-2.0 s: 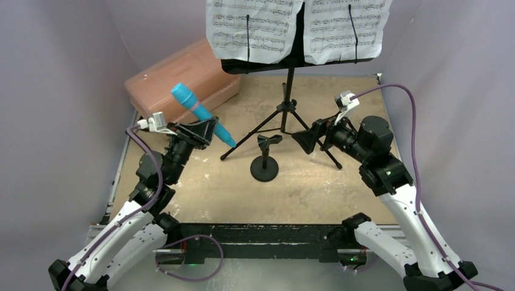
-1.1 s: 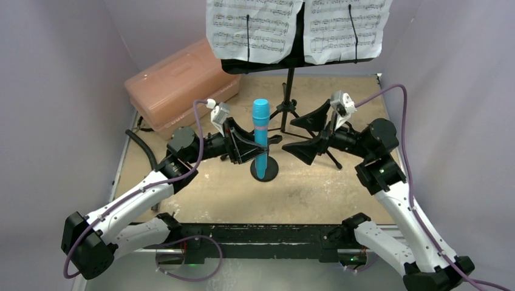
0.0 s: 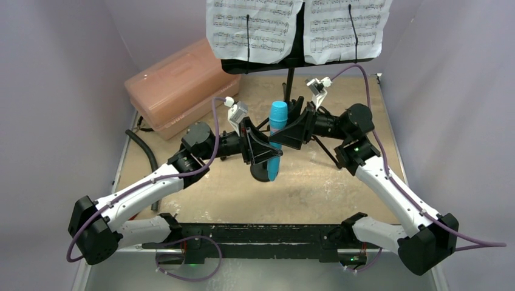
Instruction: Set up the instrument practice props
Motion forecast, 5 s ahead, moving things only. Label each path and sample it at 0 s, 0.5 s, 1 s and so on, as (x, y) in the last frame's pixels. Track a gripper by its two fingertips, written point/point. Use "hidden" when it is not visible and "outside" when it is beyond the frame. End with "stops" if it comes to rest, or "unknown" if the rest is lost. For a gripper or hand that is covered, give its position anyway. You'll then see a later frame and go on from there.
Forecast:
blue toy microphone: (276, 139) (277, 138) (278, 137) (287, 133) (295, 123) (295, 117) (296, 117) (300, 118) (301, 121) stops
left gripper: (282, 154)/(279, 149) (284, 153)/(281, 148) (278, 144)/(275, 134) (245, 144)/(250, 123) (254, 137)/(227, 122) (265, 137)/(233, 123) (271, 138)/(242, 126) (272, 138)/(263, 135) stops
right gripper: (269, 138)/(276, 124) (266, 133)/(272, 127) (268, 132)/(274, 125) (274, 129)/(281, 123) (281, 118)/(289, 114) (280, 111)/(288, 107) (282, 111)/(289, 107) (286, 113)/(293, 109) (287, 115)/(294, 111) stops

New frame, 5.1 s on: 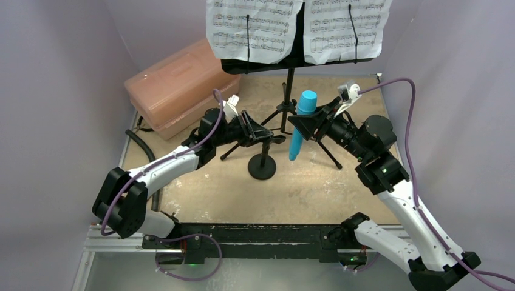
blue toy microphone: (302, 124) (302, 124) (300, 125) (300, 125) (300, 125) (302, 127) (304, 133) (303, 137) (299, 136) (294, 134) (290, 133)
left gripper: (274, 135)/(266, 133) (270, 147)/(262, 144) (267, 140)/(244, 127) (257, 135)/(225, 117) (241, 133)/(216, 119) (236, 134)/(221, 110) (238, 149)/(219, 115) (243, 164)/(227, 119) (250, 163)/(236, 118) (255, 162)/(246, 118) (261, 159)/(256, 127)
right gripper: (288, 117)/(295, 113) (287, 117)/(295, 113) (286, 119)/(293, 115) (286, 120)/(293, 116) (286, 121)/(294, 116) (287, 124)/(295, 120) (288, 132)/(297, 126) (289, 136)/(298, 129) (285, 135)/(295, 128) (281, 133)/(291, 127) (277, 134)/(287, 128)

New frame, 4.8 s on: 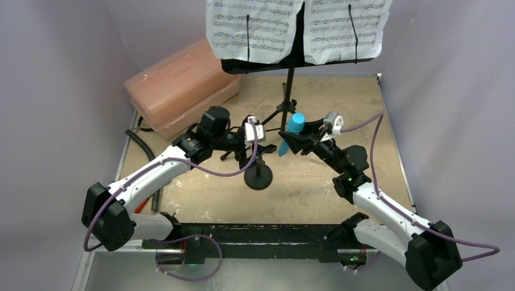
blue toy microphone: (292, 133) (287, 135) (277, 139) (276, 140) (278, 141) stops
left gripper: (259, 161)/(252, 119) (265, 154)/(263, 145) (266, 154)/(264, 145) (264, 157)/(261, 137) (262, 160)/(252, 122) (262, 154)/(244, 123) (255, 150)/(237, 130) (245, 147)/(224, 134) (232, 137)/(212, 131) (206, 127)/(187, 124) (194, 127)/(169, 127)
right gripper: (278, 133)/(289, 126) (274, 137)/(284, 130) (266, 142)/(275, 133) (263, 144)/(278, 132) (261, 148)/(286, 128) (268, 153)/(290, 129) (275, 162)/(293, 139) (283, 169)/(300, 149) (288, 162)/(308, 148) (311, 141)/(331, 135) (323, 136)/(344, 132)

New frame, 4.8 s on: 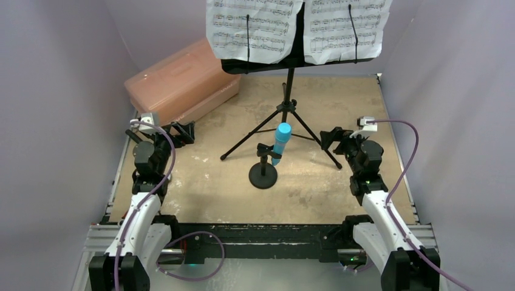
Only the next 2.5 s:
left gripper: (194, 122)/(175, 123) (193, 135)/(157, 136) (194, 141)/(155, 141) (195, 136)/(159, 135) stops
right gripper: (321, 132)/(340, 128) (328, 143)/(354, 141) (330, 140)/(359, 140) (327, 133)/(362, 135) (329, 129)/(366, 132) (332, 127)/(369, 130)

